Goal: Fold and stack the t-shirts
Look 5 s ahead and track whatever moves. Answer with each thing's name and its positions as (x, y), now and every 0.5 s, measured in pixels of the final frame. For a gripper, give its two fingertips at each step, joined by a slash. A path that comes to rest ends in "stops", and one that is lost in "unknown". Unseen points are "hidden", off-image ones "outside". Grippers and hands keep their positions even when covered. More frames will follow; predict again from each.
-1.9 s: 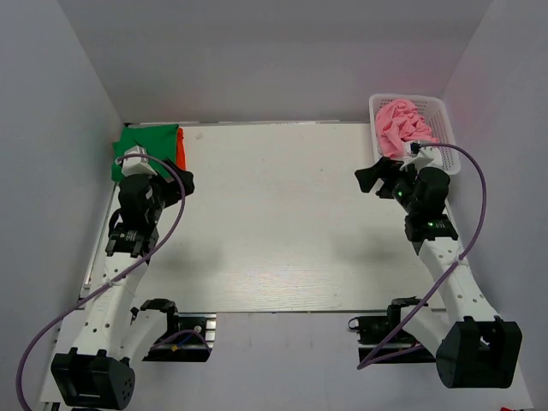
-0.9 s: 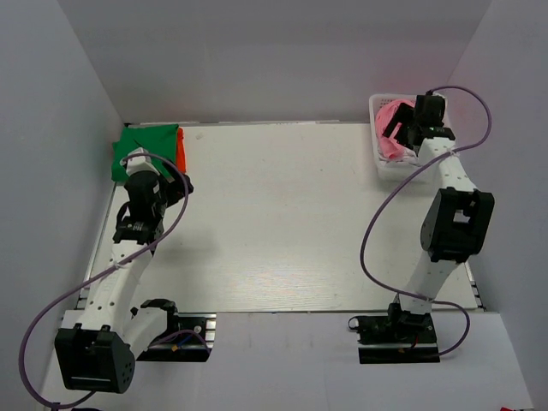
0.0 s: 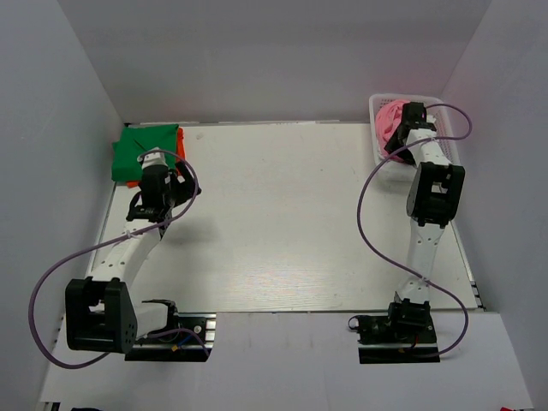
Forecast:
pink t-shirt: (403, 128) (403, 123) (410, 111) (347, 95) (271, 166) (240, 213) (240, 213) (240, 213) (240, 213) (238, 220) (237, 215)
white t-shirt: (406, 151) (407, 147) (410, 128) (360, 113) (306, 175) (281, 216) stops
robot's left gripper: (171, 194)/(196, 182) (171, 188)/(197, 178) (169, 191)/(195, 180) (166, 189)/(191, 176) (166, 197)/(189, 180) (179, 209)/(201, 193) (186, 205)/(208, 192) (188, 205)/(210, 193) (177, 222)/(198, 203) (172, 227)/(193, 207) (170, 228)/(190, 207)
robot's right gripper: (393, 153)/(408, 161) (404, 138)/(405, 138) (427, 67)/(429, 67) (367, 41)/(368, 40) (301, 114)/(302, 114) (278, 198)/(298, 190) (296, 183)/(321, 173) (292, 188)/(315, 176) (240, 196)/(257, 178) (229, 219)/(241, 200) (233, 214)/(234, 213)

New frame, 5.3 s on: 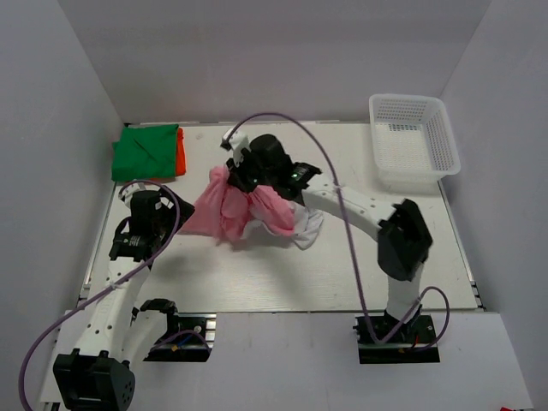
pink t-shirt: (237, 208) (271, 134) (360, 111) (402, 121) (408, 143) stops
white t-shirt: (279, 218) (270, 218) (270, 218) (270, 218) (270, 218) (270, 218) (269, 219) (268, 217) (279, 208) (293, 180) (302, 186)
robot's left gripper: (172, 227)/(191, 206) (176, 225)/(196, 205) (183, 229)/(203, 210) (193, 252)/(214, 233) (196, 258)/(220, 243) (211, 252)/(221, 247) (219, 249)/(219, 249) (218, 245)/(218, 245) (218, 197)/(218, 197) (180, 150)/(180, 150) (146, 156)/(146, 156)
robot's right gripper: (230, 180)/(231, 178) (277, 99)/(280, 99) (389, 51)/(392, 52) (411, 103)/(426, 106) (386, 116)/(416, 118) (332, 201)/(357, 197) (304, 258)/(325, 248) (313, 242)/(313, 242) (334, 189)/(334, 189) (384, 134)/(384, 134) (428, 125)/(428, 125)

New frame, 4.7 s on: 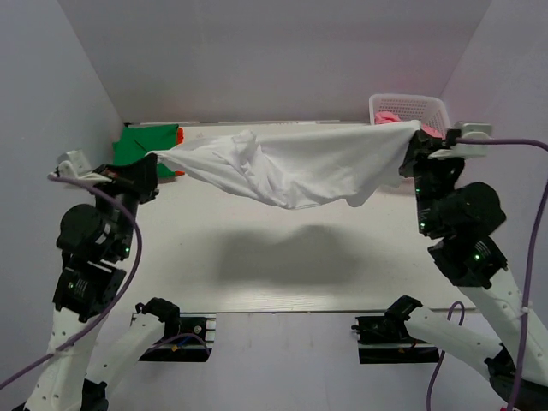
white t-shirt: (295, 164) (306, 201) (289, 221) (286, 224) (286, 224) (286, 223) (285, 223) (285, 223) (285, 222) (283, 212) (307, 192)
robot's left gripper: (154, 153)/(154, 153) (172, 163)/(172, 163) (181, 265)/(205, 247) (203, 214)/(228, 200) (240, 193)/(264, 189) (250, 198)/(250, 198) (242, 186)/(242, 186) (236, 190)/(236, 190) (234, 184)/(234, 184) (212, 152)/(213, 152) (174, 151)/(175, 151)
robot's right gripper: (415, 127)/(415, 127) (392, 133)/(392, 133) (341, 190)/(367, 188) (334, 195)/(361, 196) (355, 217)/(382, 222) (347, 222)/(373, 224) (351, 224)/(377, 230) (362, 222)/(375, 226) (368, 211)/(368, 211) (387, 161)/(387, 161) (439, 123)/(439, 123)

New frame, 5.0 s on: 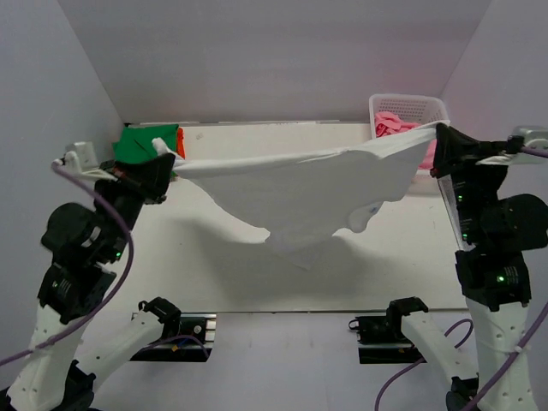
white t-shirt: (309, 190) (294, 212) (290, 219) (281, 202) (281, 201) (281, 203) (284, 220) stops
robot's left gripper: (172, 153)/(172, 153) (169, 162)/(169, 162) (211, 151)/(211, 151) (187, 154)/(207, 138) (191, 184)/(214, 170) (195, 231)/(218, 217) (200, 256)/(223, 241) (199, 204)/(224, 190) (203, 201)/(219, 194) (205, 195)/(216, 190) (211, 188)/(212, 187)
robot's right gripper: (442, 121)/(442, 121) (481, 99)/(481, 99) (368, 100)/(368, 100) (319, 107)/(340, 105) (311, 153)/(334, 149) (312, 218)/(333, 220) (337, 236)/(361, 243) (332, 229)/(356, 233) (326, 225)/(350, 228) (324, 222)/(347, 226) (322, 222)/(346, 226)

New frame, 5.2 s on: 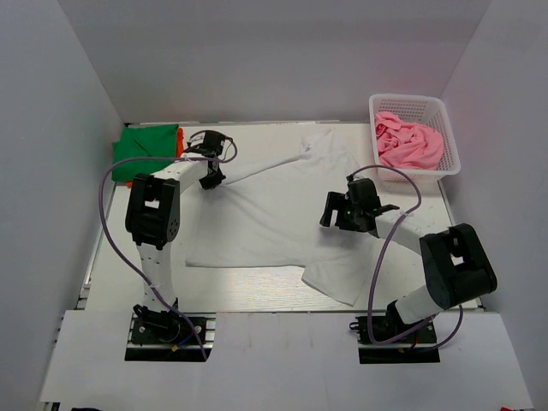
white t-shirt: (283, 218) (283, 217) (282, 215) (281, 211) (279, 206) (279, 206) (280, 198) (282, 185) stops
robot's left gripper: (211, 186)/(212, 186) (206, 182)/(212, 179) (210, 173)/(210, 173) (188, 153)/(206, 138) (186, 157)/(208, 141) (201, 199)/(224, 186) (202, 189)/(224, 177) (193, 189)/(216, 176) (178, 247)/(200, 229) (179, 245)/(194, 230) (187, 231)/(187, 231)
robot's right gripper: (322, 221)/(345, 225) (321, 221)/(344, 224) (321, 220)/(344, 224) (320, 218)/(343, 221) (324, 207)/(348, 210) (335, 214)/(360, 218) (327, 192)/(351, 195) (325, 190)/(349, 192) (327, 207)/(350, 208) (331, 225)/(355, 227) (330, 246)/(355, 248)

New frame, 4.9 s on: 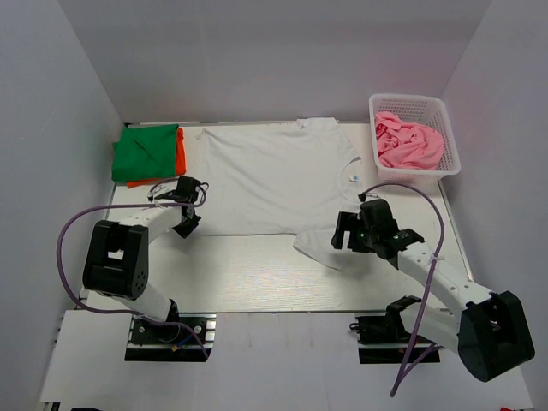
white t-shirt: (282, 185) (282, 185) (282, 185) (280, 180) (277, 172) (277, 167) (277, 165) (277, 169) (277, 174) (280, 210) (281, 216)
robot's left gripper: (187, 231)/(187, 231) (188, 231)/(188, 231) (189, 230)/(189, 230) (190, 218)/(190, 218) (192, 196)/(192, 196) (188, 181)/(188, 181) (180, 176)/(198, 157) (193, 185)/(214, 169) (193, 205)/(214, 190) (189, 259)/(210, 240) (182, 197)/(205, 179)
robot's right gripper: (332, 241)/(357, 243) (326, 259)/(346, 262) (337, 255)/(337, 255) (339, 230)/(339, 230) (344, 188)/(344, 188) (346, 166)/(346, 166) (329, 148)/(346, 152) (324, 181)/(347, 184) (326, 192)/(347, 198) (335, 239)/(358, 245) (330, 197)/(353, 201)

